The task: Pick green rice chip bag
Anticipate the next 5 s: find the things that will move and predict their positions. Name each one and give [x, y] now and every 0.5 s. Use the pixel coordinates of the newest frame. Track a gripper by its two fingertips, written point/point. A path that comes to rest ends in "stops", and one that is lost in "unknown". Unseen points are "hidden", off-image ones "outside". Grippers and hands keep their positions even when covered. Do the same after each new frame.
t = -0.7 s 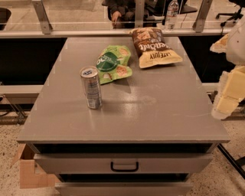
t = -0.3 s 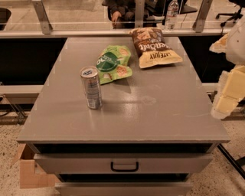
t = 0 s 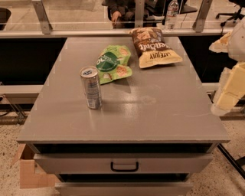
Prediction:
robot gripper: [217, 112]/[211, 48] [180, 104]/[183, 51] [161, 98]/[171, 51] [151, 92]/[166, 49] [141, 87]/[161, 47] [136, 87]/[155, 49] [129, 89]/[145, 55] [124, 89]/[137, 58] [119, 83]/[130, 58] [115, 78]/[122, 59] [113, 75]/[117, 63]

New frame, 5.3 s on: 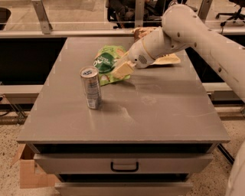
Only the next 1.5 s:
green rice chip bag: [111, 65] [107, 64] [102, 59] [98, 54]
robot gripper: [113, 74]/[115, 65] [109, 69]/[111, 63] [106, 60]/[108, 56] [104, 53]/[105, 50]

